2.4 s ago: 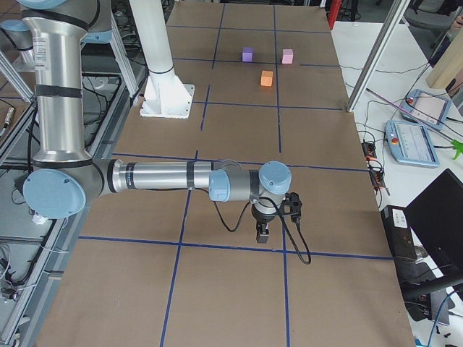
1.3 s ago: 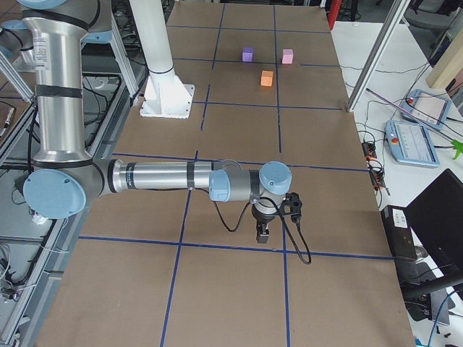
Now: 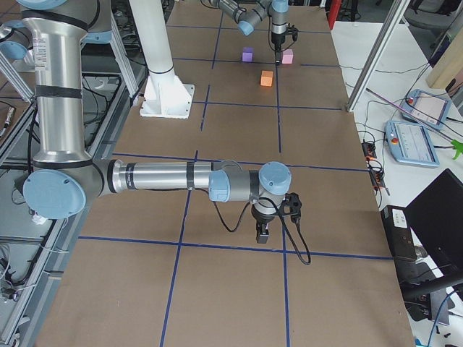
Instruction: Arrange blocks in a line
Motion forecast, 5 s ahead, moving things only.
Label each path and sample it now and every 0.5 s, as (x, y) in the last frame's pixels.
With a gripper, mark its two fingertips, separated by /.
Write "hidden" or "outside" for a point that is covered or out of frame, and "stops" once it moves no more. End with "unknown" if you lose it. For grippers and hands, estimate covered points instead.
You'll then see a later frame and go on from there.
orange block: (267, 78) (267, 78) (267, 78) (268, 76) (272, 68) (273, 57) (271, 44) (271, 47) (270, 52) stops
right gripper: (278, 65)/(278, 58) (274, 71)/(274, 64) (270, 77)/(270, 70) (268, 79)/(269, 72) (273, 72)/(273, 65) (274, 61)/(274, 54) (271, 46)/(271, 41) (272, 50)/(272, 44) (271, 55)/(271, 49) (270, 58)/(270, 52) (269, 59)/(269, 52)

